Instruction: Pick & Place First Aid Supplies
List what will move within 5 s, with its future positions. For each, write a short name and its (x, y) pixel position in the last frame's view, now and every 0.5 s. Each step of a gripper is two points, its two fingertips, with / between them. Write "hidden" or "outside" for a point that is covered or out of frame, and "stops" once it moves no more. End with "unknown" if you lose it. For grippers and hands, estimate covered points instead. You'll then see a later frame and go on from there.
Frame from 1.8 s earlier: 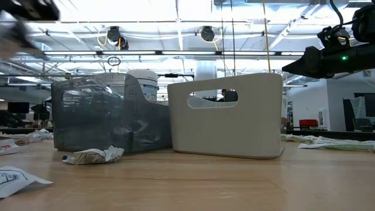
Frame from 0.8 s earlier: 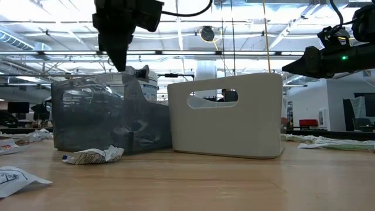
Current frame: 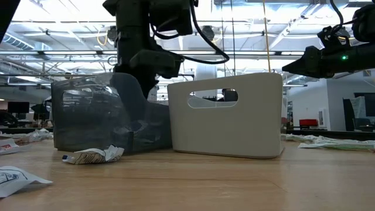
small white first aid packet: (132, 127) (134, 128) (139, 130) (145, 132) stops
robot's left gripper: (138, 124)/(138, 124) (135, 123)/(140, 123) (128, 111)/(135, 106) (118, 74)/(122, 61) (100, 27)/outside outside (3, 58)/outside (27, 141)/outside (27, 182)/outside outside outside

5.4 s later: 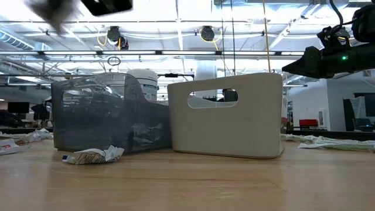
flat white packet with black print: (52, 12) (120, 58) (133, 97) (131, 122) (130, 129) stops
gauze roll in crumpled printed wrapper: (94, 155) (94, 155) (94, 155) (94, 155) (94, 155) (94, 155) (94, 155) (94, 155) (93, 155) (83, 133) (62, 80)
robot's left gripper: (71, 21)/(70, 21) (128, 67)/(128, 67) (135, 97)/(135, 96) (129, 123)/(129, 123) (131, 117)/(133, 113) (128, 84)/(137, 75) (82, 66)/(103, 54) (75, 75)/(110, 61) (87, 149)/(128, 145) (86, 167)/(105, 167) (89, 98)/(90, 98)

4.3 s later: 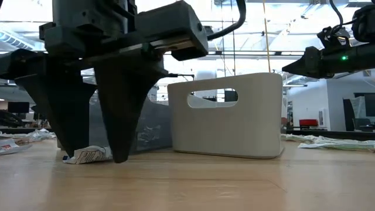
gauze roll in crumpled printed wrapper: (92, 155) (71, 101) (50, 48) (70, 35) (132, 68) (139, 96) (138, 122) stops
robot's left gripper: (85, 166)/(123, 165) (87, 139)/(89, 139) (63, 47)/(62, 46) (60, 42)/(60, 42) (125, 71)/(125, 71) (136, 94)/(136, 94) (133, 122)/(133, 122) (134, 123)/(127, 124) (159, 77)/(153, 70) outside outside

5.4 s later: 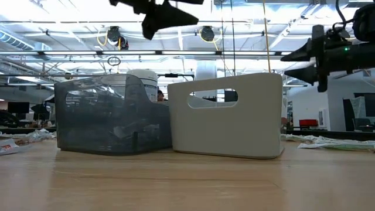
robot's left gripper: (198, 19)/outside (193, 20)/outside (193, 17)/outside (193, 13)/outside (193, 7)/outside (192, 2)/outside (192, 1)/outside outside outside outside outside
robot's right gripper: (281, 66)/(285, 77) (282, 56)/(282, 72) (299, 57)/(301, 75) (335, 65)/(349, 79) (367, 64)/outside outside outside outside outside outside (333, 44)/(332, 44)

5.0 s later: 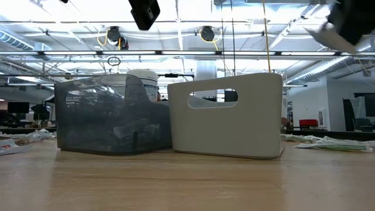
white and blue wipe packet: (332, 40) (228, 22) (190, 23) (185, 21) (179, 29) (152, 55) (135, 93) (135, 123) (141, 129) (145, 132) (145, 132)
robot's left gripper: outside outside (178, 28)/outside (182, 33)/(186, 8) (183, 19)/(183, 18) (148, 62)/(149, 61) (138, 91)/(138, 91) (136, 110)/(139, 108) (153, 80)/(158, 69) (165, 16)/outside outside
robot's right gripper: (333, 44)/(332, 44) (224, 25)/(224, 25) (197, 33)/(197, 33) (192, 28)/(192, 28) (191, 28)/(191, 28) outside/(197, 13) outside/(202, 14) outside/(203, 13) outside/(205, 19) (256, 17)/(250, 45) outside

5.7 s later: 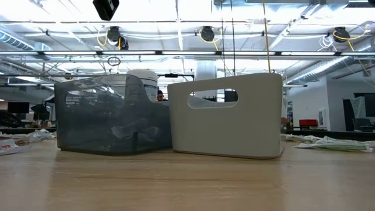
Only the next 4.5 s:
robot's right gripper: outside outside outside outside (313, 41)/(313, 41) (219, 10)/(219, 10) outside outside outside outside

